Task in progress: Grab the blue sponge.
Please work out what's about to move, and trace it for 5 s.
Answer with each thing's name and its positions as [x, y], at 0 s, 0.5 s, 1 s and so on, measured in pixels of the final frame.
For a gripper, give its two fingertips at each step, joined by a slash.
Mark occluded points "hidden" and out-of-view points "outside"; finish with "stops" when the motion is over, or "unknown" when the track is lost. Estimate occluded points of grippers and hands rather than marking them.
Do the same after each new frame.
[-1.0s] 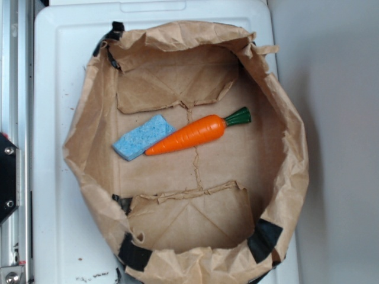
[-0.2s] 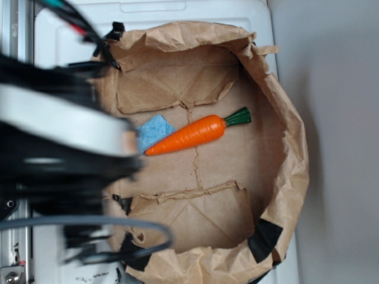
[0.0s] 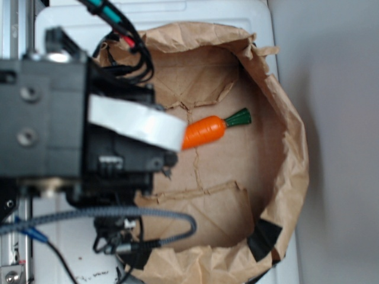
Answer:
blue sponge: hidden hidden [143, 137] [143, 137] [143, 137] hidden hidden [143, 137] [143, 137] [136, 141] [135, 140]
black robot gripper: [133, 204]/[133, 118] [141, 188]/[143, 111] [148, 173]/[153, 104] [134, 168]/[140, 105] [126, 176]/[131, 118] [122, 172]/[123, 113] [144, 169]/[144, 104] [168, 175]/[172, 108] [179, 177]/[184, 117] [164, 173]/[166, 115] [130, 159]/[129, 95]

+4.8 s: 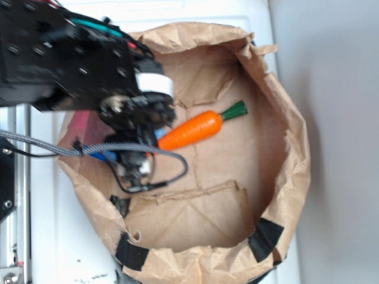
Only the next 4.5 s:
blue sponge: [136, 140] [134, 140] [134, 142] [134, 142] [134, 142] [134, 142] [134, 142] [134, 142] [133, 142] [121, 146]
black robot gripper: [140, 164]/[141, 102] [120, 154]/[116, 89] [118, 159]/[109, 93] [113, 164]/[100, 98] [107, 169]/[89, 103] [116, 170]/[99, 105] [125, 170]/[110, 106] [147, 167]/[133, 106] [155, 164]/[142, 109] [139, 167]/[125, 118]

